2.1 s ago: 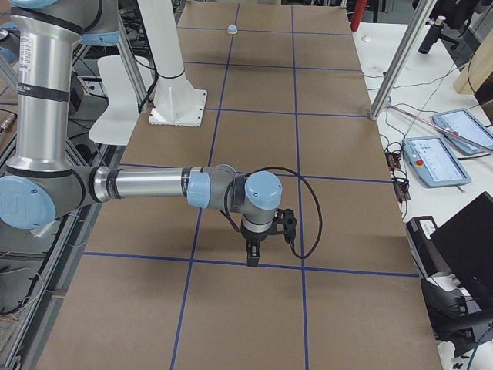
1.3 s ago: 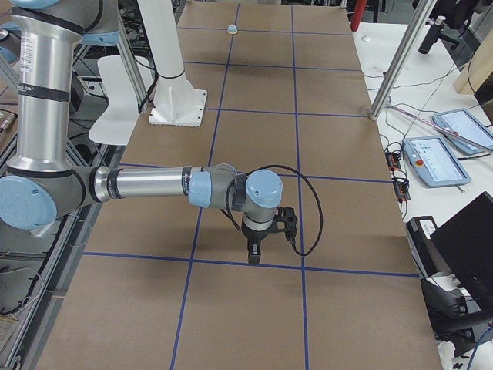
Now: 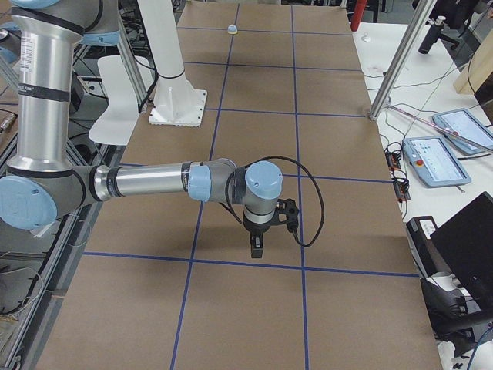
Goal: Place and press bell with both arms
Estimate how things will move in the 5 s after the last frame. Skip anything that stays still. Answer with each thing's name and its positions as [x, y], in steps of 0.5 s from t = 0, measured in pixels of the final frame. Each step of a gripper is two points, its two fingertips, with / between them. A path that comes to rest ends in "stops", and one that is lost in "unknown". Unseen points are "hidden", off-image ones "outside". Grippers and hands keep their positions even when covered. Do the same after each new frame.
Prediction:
robot's left gripper: outside [235, 6]/[248, 13] [221, 18]/[234, 22] [222, 23]/[235, 26] [224, 25]/[236, 27] [224, 27]/[237, 29] [225, 30]/[237, 31] [225, 30]/[237, 32] [225, 31]/[237, 32] [226, 31]/[235, 32] [226, 26]/[234, 28]

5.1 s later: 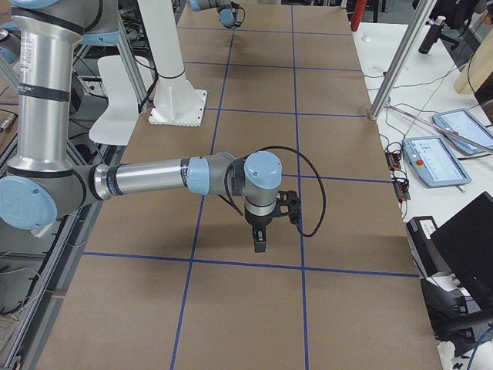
small blue and white bell: hidden hidden hidden hidden hidden [290, 85] [290, 101] [288, 105] [285, 109] [284, 112] [283, 114]
robot's left gripper: [226, 25]/[235, 27] [238, 20]/[246, 24] [267, 25]/[275, 31] [286, 33]/[292, 40] [290, 57]/[291, 63] [293, 85]/[292, 92] [293, 100]/[291, 108] [289, 107]/[287, 115] [288, 109]/[286, 117] [290, 105]/[287, 115] [305, 94]/[303, 104]
robot's right gripper: [256, 221]/[258, 248] [254, 222]/[257, 248] [255, 222]/[257, 249] [256, 221]/[259, 248] [258, 220]/[261, 246] [258, 221]/[261, 247] [258, 221]/[260, 248] [257, 222]/[260, 249] [257, 223]/[260, 249] [258, 222]/[261, 248] [270, 209]/[275, 235]

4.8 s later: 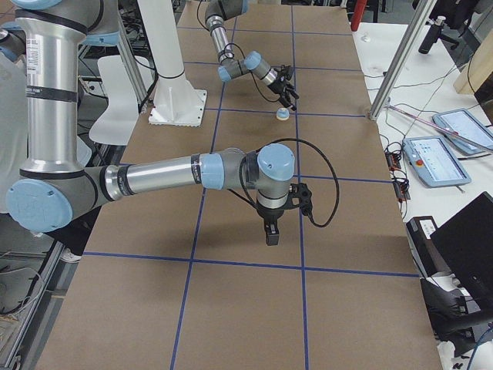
robot's left gripper: [297, 100]/[295, 110] [312, 83]/[311, 93] [299, 49]/[297, 58] [290, 27]/[286, 35] [282, 16]/[278, 24] stops
robot's right gripper: [265, 215]/[270, 241] [283, 188]/[290, 212] [297, 138]/[302, 157] [290, 112]/[289, 127] [289, 105]/[289, 107] [286, 102]/[286, 102] [284, 104]/[284, 104] [284, 108]/[284, 108] [283, 111]/[283, 111] [286, 106]/[286, 106] [292, 99]/[292, 105]

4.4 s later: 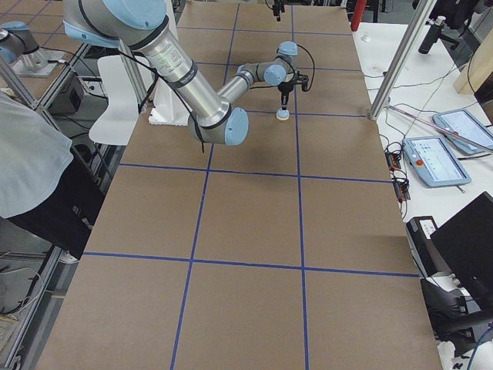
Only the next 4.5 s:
robot's left gripper: [281, 15]/[277, 23] [281, 15]/[277, 23] [279, 6]/[275, 13] outside outside stops
robot's right gripper: [284, 109]/[284, 109] [291, 98]/[291, 102] [296, 109]/[299, 122] [296, 149]/[302, 166] [287, 195]/[291, 217] [284, 223]/[288, 248] [274, 225]/[276, 251] [272, 224]/[273, 250] stops

